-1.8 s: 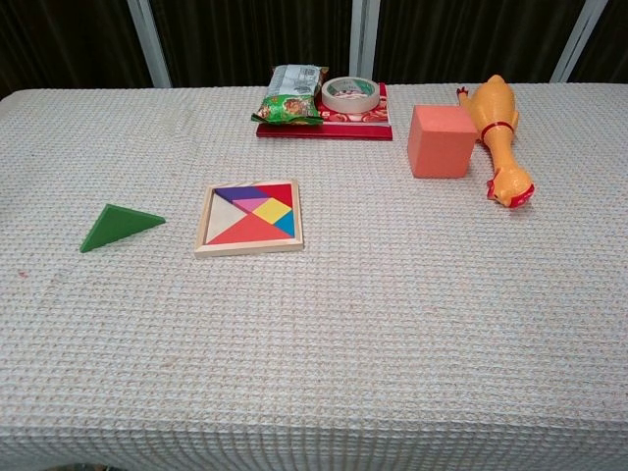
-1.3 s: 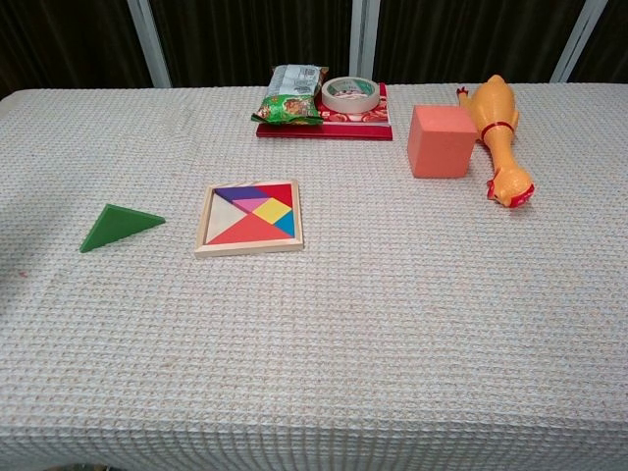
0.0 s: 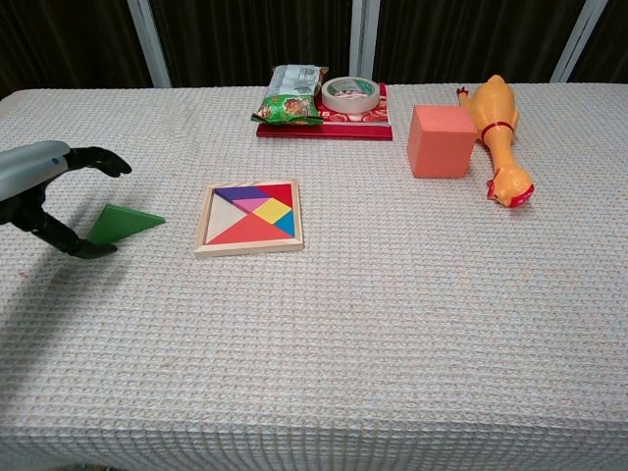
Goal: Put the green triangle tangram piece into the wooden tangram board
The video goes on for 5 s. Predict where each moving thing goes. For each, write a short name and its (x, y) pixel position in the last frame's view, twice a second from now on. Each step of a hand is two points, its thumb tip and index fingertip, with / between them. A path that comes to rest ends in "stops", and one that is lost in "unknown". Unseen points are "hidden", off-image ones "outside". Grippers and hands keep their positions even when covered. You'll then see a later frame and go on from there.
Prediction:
green triangle tangram piece: (118, 225) (118, 225) (118, 225) (118, 225) (120, 223) (125, 211) (164, 177) (198, 163) (215, 166) (221, 176) (228, 186)
five-fingered robot hand: (115, 248)/(129, 171) (113, 235)/(121, 195) (117, 230)/(122, 205) (120, 230)/(122, 208) (121, 228)/(122, 206) (125, 216)/(126, 193) (162, 182)/(164, 159) (197, 166)/(200, 145) (216, 169)/(219, 149) (222, 179)/(226, 158) (228, 189)/(235, 159)

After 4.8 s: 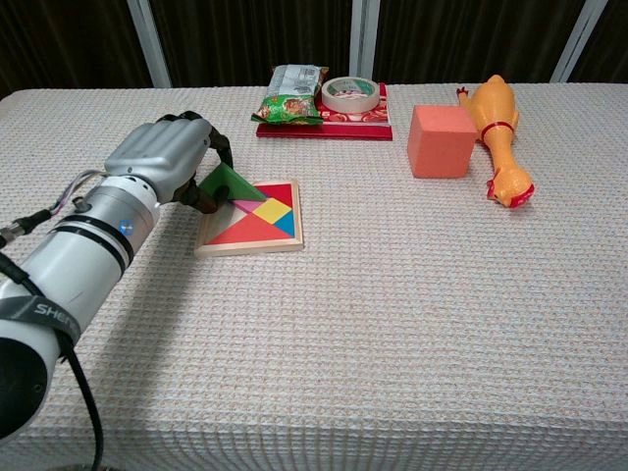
green triangle tangram piece: (226, 186) (231, 184) (234, 184) (234, 184) (234, 184) (239, 186) stops
five-fingered robot hand: (226, 189)/(231, 168) (232, 187)/(241, 145) (207, 171)/(215, 124) (214, 162)/(199, 154) (223, 157)/(205, 174) (233, 161)/(214, 181) (241, 159)/(222, 178) (274, 167)/(257, 175) (283, 176)/(265, 184) (286, 166)/(265, 173) (237, 162)/(219, 168)

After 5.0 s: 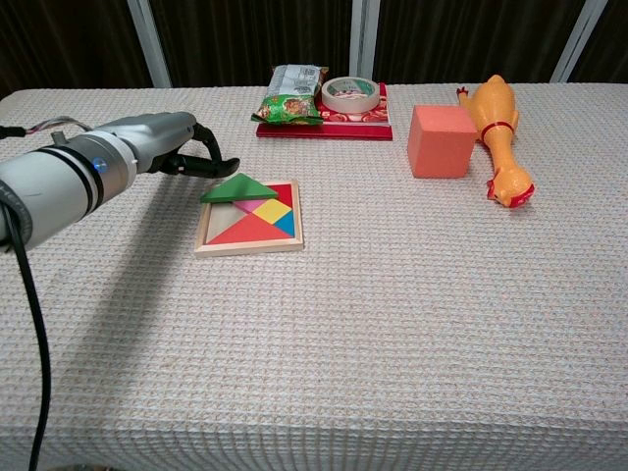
green triangle tangram piece: (239, 190) (240, 191) (243, 194) (250, 204) (250, 210) (250, 214) (250, 214) (250, 214) (251, 219) (253, 227) (253, 227)
wooden tangram board: (250, 218) (250, 218) (251, 219) (254, 224) (254, 224) (254, 224) (254, 224) (254, 224) (254, 225) (256, 233) (256, 233)
five-fingered robot hand: (237, 162)/(219, 168) (248, 171)/(228, 177) (256, 176)/(236, 182) (266, 181)/(246, 186) (270, 187)/(252, 192) (272, 194)/(254, 197) (273, 189)/(254, 193) (268, 192)/(250, 195) (275, 200)/(256, 201) (283, 200)/(264, 201) (234, 174)/(217, 175)

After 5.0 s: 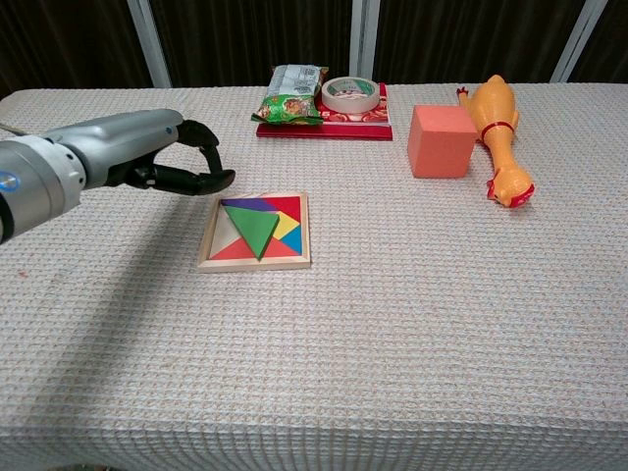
green triangle tangram piece: (253, 227) (253, 227) (253, 227) (255, 227) (260, 227) (261, 227) (261, 227) (259, 227) (250, 226) (236, 223) (227, 222)
five-fingered robot hand: (234, 174)/(217, 175) (212, 197)/(195, 197) (230, 215)/(213, 215) (241, 214)/(224, 214) (252, 207)/(235, 207) (268, 195)/(252, 195) (299, 222)/(281, 220) (302, 229)/(285, 222) (290, 235)/(273, 228) (273, 231)/(257, 226) (261, 228)/(245, 226)

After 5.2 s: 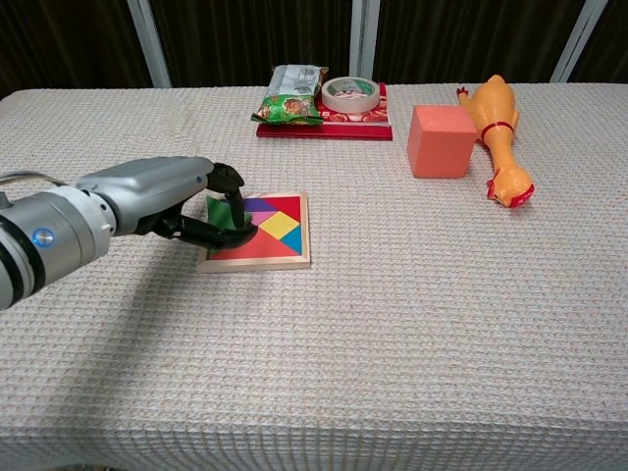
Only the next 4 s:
five-fingered robot hand: (256, 228)/(240, 227) (253, 226)/(237, 224) (252, 230)/(235, 230) (256, 241)/(238, 240) (248, 240)/(228, 239) (246, 239)/(226, 238) (233, 207)/(216, 207) (219, 202)/(201, 202) (229, 209)/(210, 209)

